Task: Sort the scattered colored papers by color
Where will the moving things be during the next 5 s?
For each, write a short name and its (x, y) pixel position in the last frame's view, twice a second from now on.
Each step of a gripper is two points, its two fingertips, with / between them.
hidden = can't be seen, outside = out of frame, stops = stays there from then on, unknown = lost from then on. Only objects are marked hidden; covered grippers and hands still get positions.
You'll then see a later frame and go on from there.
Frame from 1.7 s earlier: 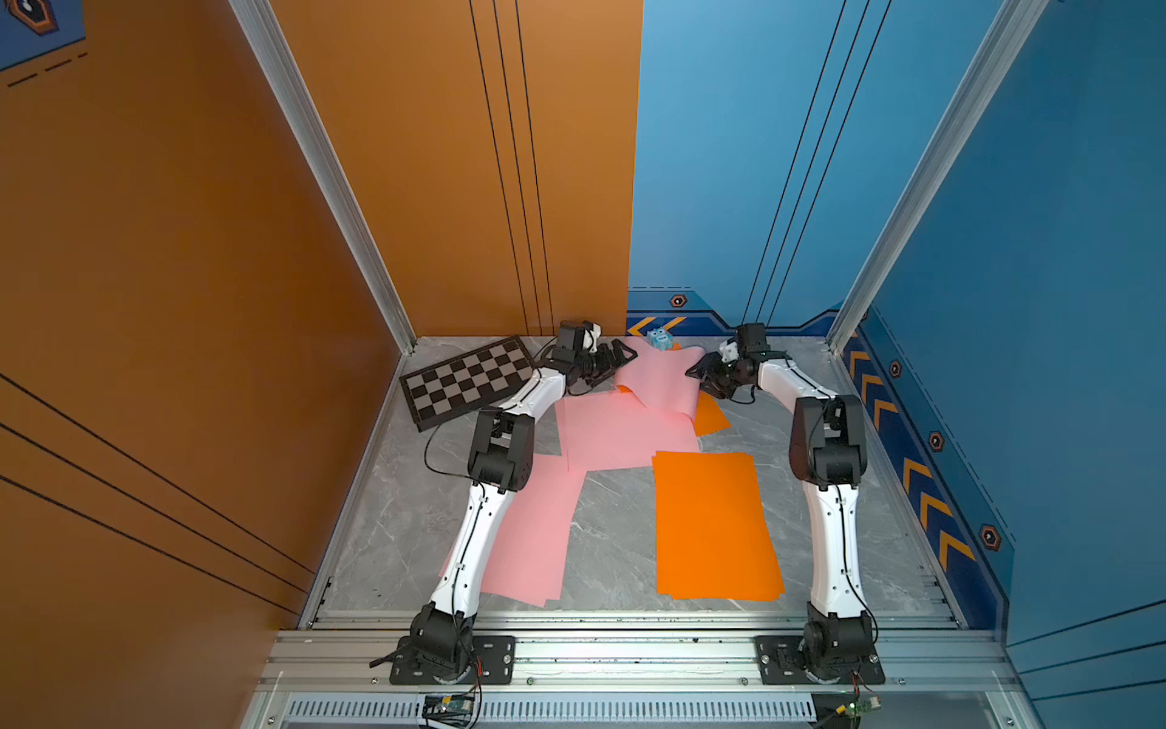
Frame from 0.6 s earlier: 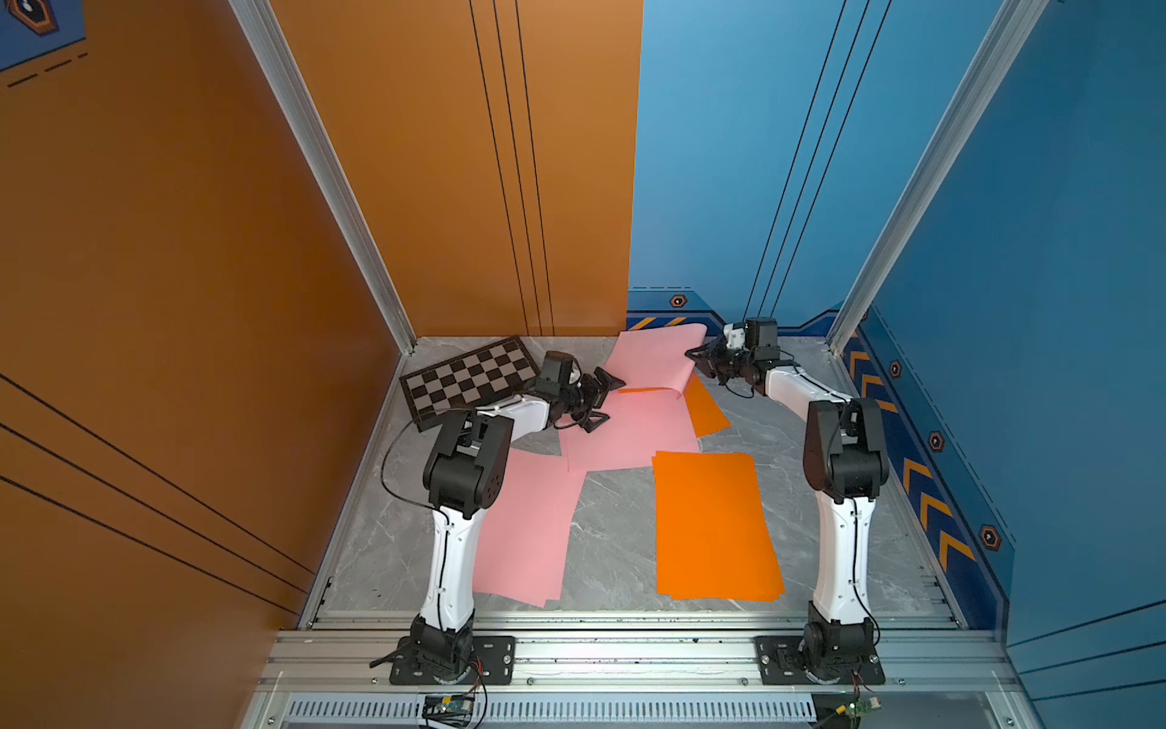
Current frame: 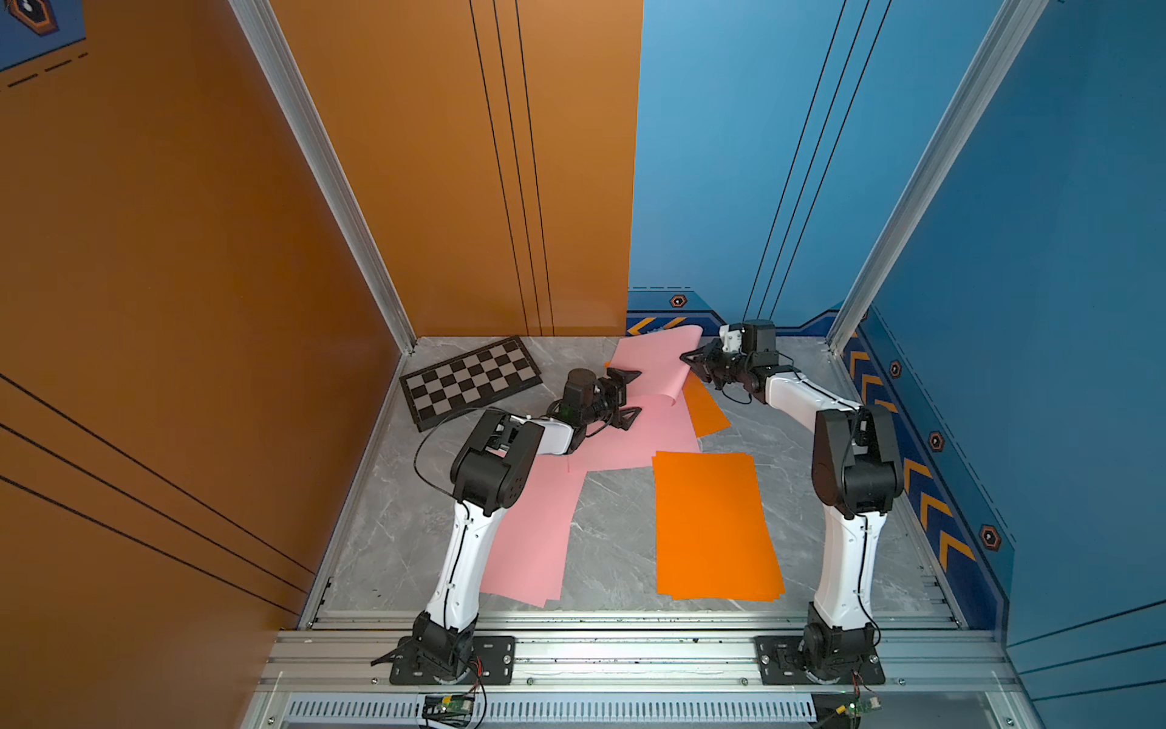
pink paper sheet: (652, 364) (655, 366) (673, 382) (666, 385) (654, 396) (658, 395) (645, 374) (639, 364) (637, 378) (629, 421) (596, 454)
robot's left gripper: (641, 407)/(641, 373) (637, 383)/(637, 382) (632, 383)/(632, 382) (654, 359)/(655, 358) (660, 382)/(661, 383) (652, 378)/(653, 378) (627, 368)/(627, 368) (610, 369)/(611, 369) (578, 378)/(607, 375) (493, 404)/(531, 385) (437, 436)/(462, 400)
robot's right gripper: (681, 356)/(683, 360) (685, 360)/(687, 365) (706, 357)/(724, 381) (718, 358)/(733, 384) (704, 349)/(707, 370) (687, 348)/(680, 364) (684, 342)/(679, 349) (686, 341)/(682, 346) (667, 350)/(667, 350) (635, 389)/(636, 389) (548, 435)/(549, 434)

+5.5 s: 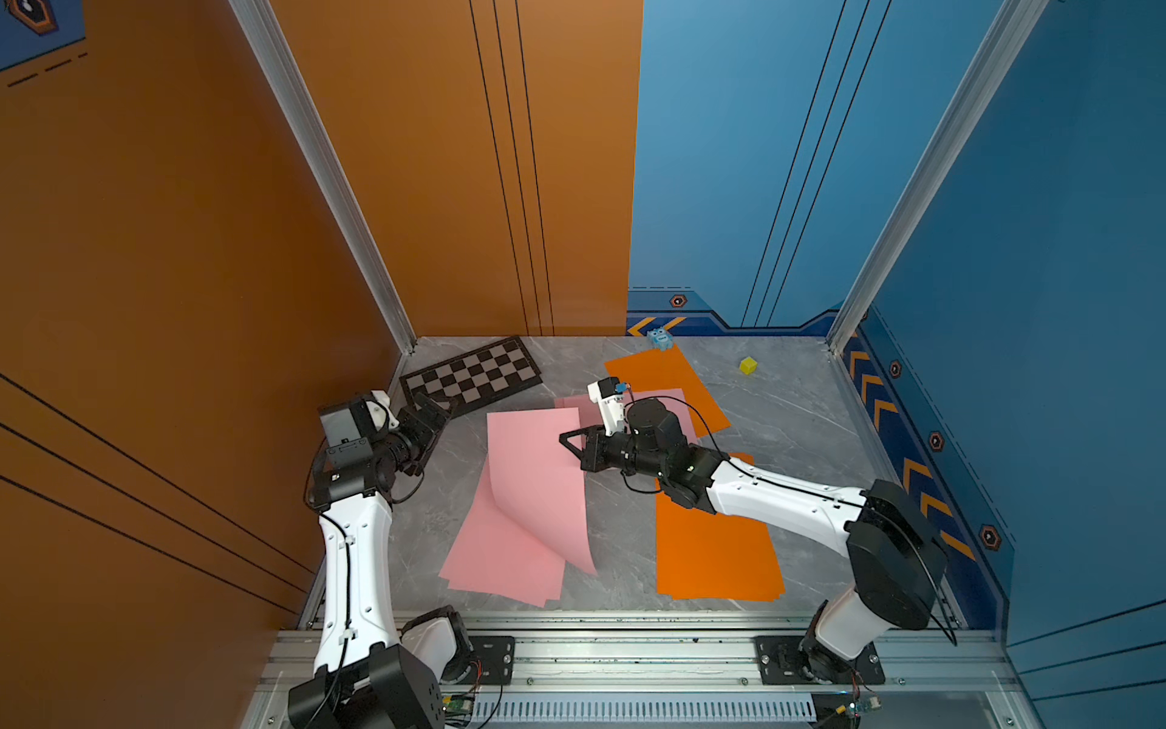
pink paper sheet: (539, 485) (543, 502) (562, 502) (578, 499) (580, 509) (550, 517) (522, 520) stops
robot's left gripper: (435, 439)/(455, 401) (441, 443)/(459, 405) (444, 444)/(462, 406) (446, 443)/(464, 406) (449, 444)/(467, 406) (453, 444)/(471, 407) (454, 445)/(472, 408) (492, 439)/(517, 407) (557, 390)/(593, 380) (585, 380)/(617, 380) (589, 391)/(619, 391)
robot's right gripper: (561, 438)/(561, 438) (574, 462)/(575, 462) (594, 452)/(595, 452) (610, 444)/(611, 444) (591, 463)/(592, 462) (560, 451)/(561, 451) (552, 465)/(553, 465) (544, 462)/(577, 467) (589, 441)/(625, 457) (610, 445)/(634, 473) (619, 440)/(635, 474)

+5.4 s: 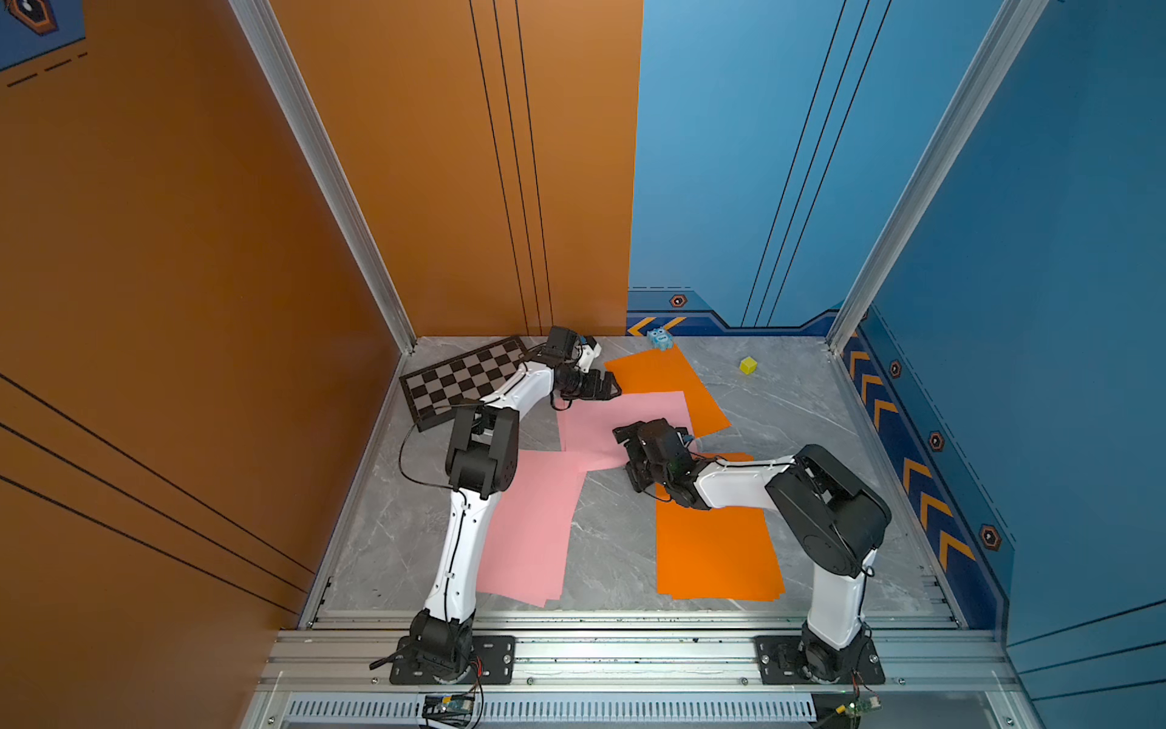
pink paper sheet: (627, 428) (637, 421) (650, 413) (651, 409) (625, 392) (570, 421) (508, 461) (519, 494) (517, 507) stops
robot's left gripper: (592, 394)/(622, 393) (596, 395)/(624, 394) (595, 397)/(621, 392) (596, 398)/(621, 391) (587, 379)/(614, 365) (511, 418)/(545, 395) (432, 453)/(458, 415) (436, 454)/(461, 416) (445, 451)/(471, 415) (456, 449)/(482, 413) (514, 410)/(546, 385)
robot's right gripper: (615, 431)/(627, 466) (625, 420)/(636, 449) (622, 420)/(636, 444) (646, 432)/(646, 433) (644, 387)/(644, 388) (610, 383)/(611, 384) (536, 482)/(537, 482) (535, 520)/(536, 520) (539, 533)/(540, 534) (530, 531)/(561, 538) (596, 472)/(637, 479)

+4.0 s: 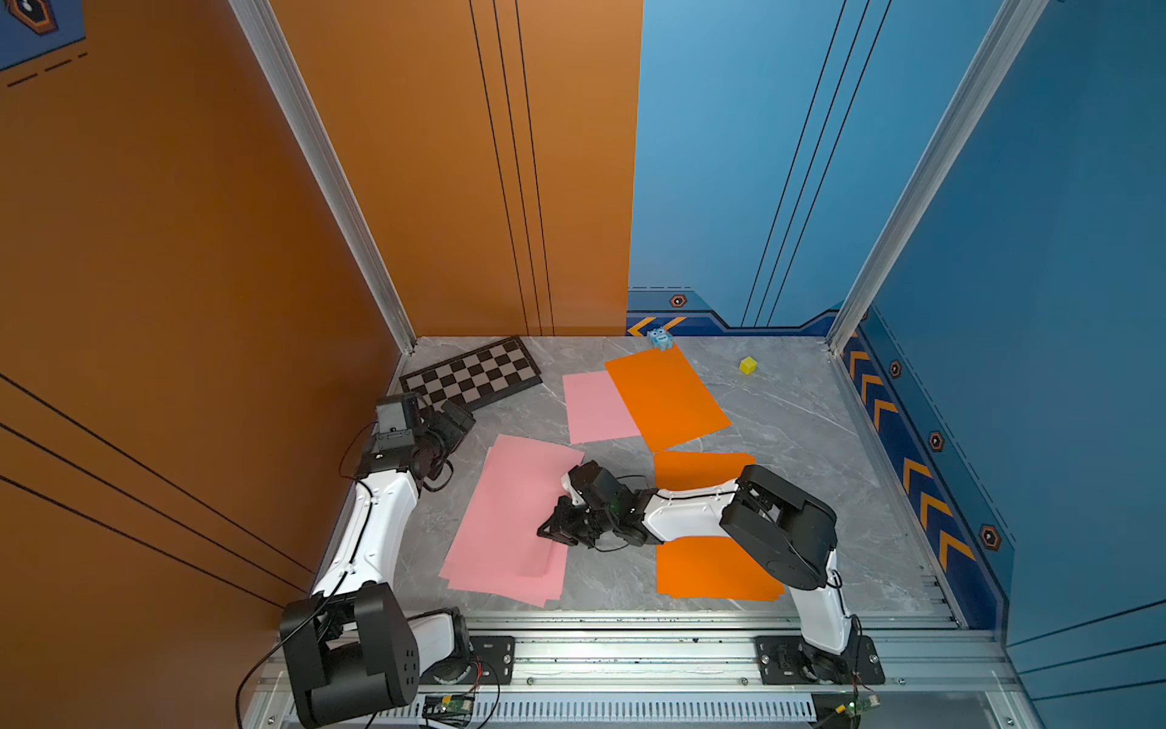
robot's left gripper: (445, 451)/(471, 415) (456, 449)/(482, 413) (514, 410)/(546, 385) (592, 396)/(619, 374) (616, 395)/(638, 368) (625, 399)/(646, 372) (624, 398)/(644, 370) (625, 394)/(644, 365) (635, 390)/(651, 360) (643, 379)/(654, 358) (649, 373)/(658, 352)
robot's right gripper: (539, 533)/(540, 534) (530, 531)/(561, 538) (596, 472)/(636, 479) (669, 391)/(704, 407) (680, 365)/(709, 381) (677, 360)/(703, 377) (671, 367)/(690, 389) (674, 369)/(680, 393) (662, 374)/(672, 399) (662, 386)/(677, 405) (673, 385)/(686, 403)

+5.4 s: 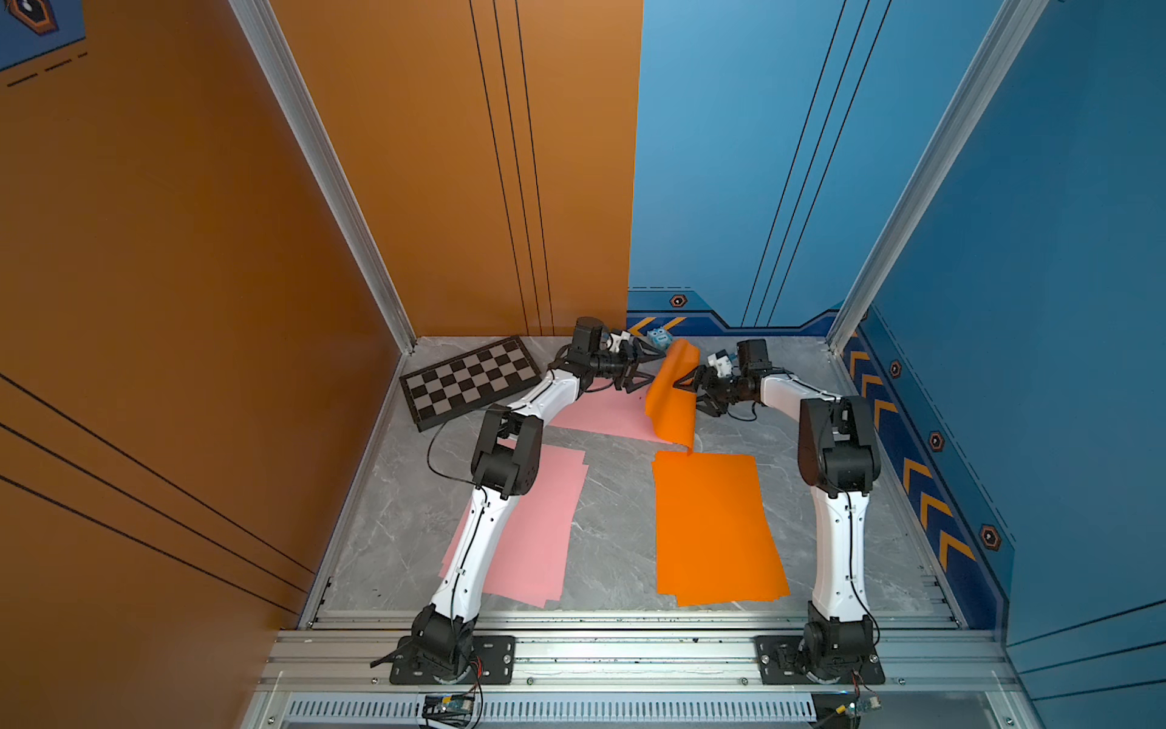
orange paper sheet: (672, 394) (665, 399) (658, 403) (649, 406) (636, 406) (623, 406) (615, 402) stops
pink paper sheet: (612, 405) (612, 404) (612, 403) (612, 402) (611, 400) (610, 397) (602, 395) (597, 394) stops
robot's left gripper: (656, 378)/(666, 355) (656, 384)/(667, 360) (660, 378)/(671, 354) (635, 395)/(646, 372) (597, 385)/(618, 365) (560, 416)/(586, 397) (569, 415)/(594, 396) (577, 413)/(599, 395) (575, 406)/(597, 387) (575, 409)/(595, 391) (562, 411)/(585, 393)
robot's right gripper: (675, 385)/(689, 402) (680, 386)/(697, 403) (681, 387)/(698, 403) (684, 390)/(699, 404) (669, 387)/(690, 404) (652, 389)/(673, 405) (633, 393)/(652, 410) stops

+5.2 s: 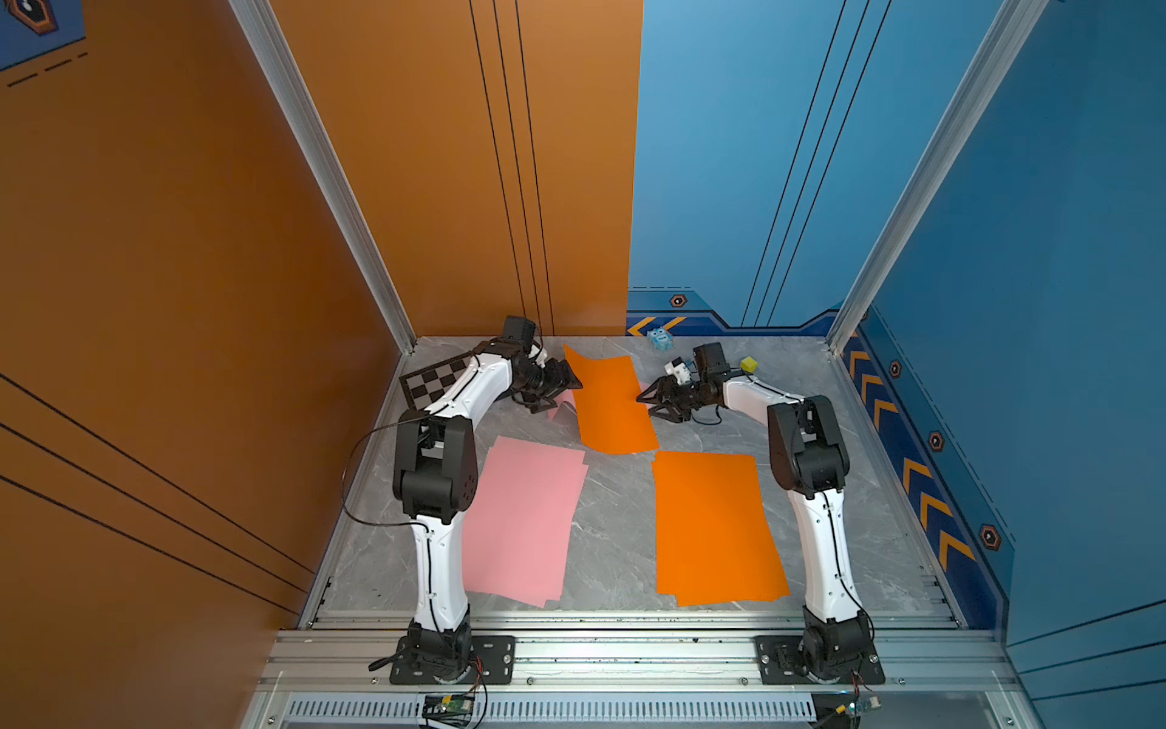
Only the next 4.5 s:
orange paper sheet: (610, 401) (605, 406) (605, 406) (605, 406) (603, 405) (603, 401) (612, 400) (631, 399) (654, 378) (657, 356)
robot's left gripper: (558, 404)/(582, 387) (538, 399)/(567, 383) (550, 415)/(578, 400) (555, 415)/(582, 400) (563, 413)/(589, 396) (572, 412)/(596, 393) (579, 406)/(597, 386) (581, 396)/(597, 375) (593, 399)/(610, 377) (624, 369)/(631, 340)
robot's right gripper: (637, 400)/(649, 413) (637, 400)/(649, 413) (637, 400)/(649, 413) (637, 400)/(649, 413) (633, 399)/(644, 413) (621, 388)/(632, 411) (622, 404)/(629, 416) (640, 403)/(644, 412) (653, 382)/(657, 389) (662, 365)/(663, 369)

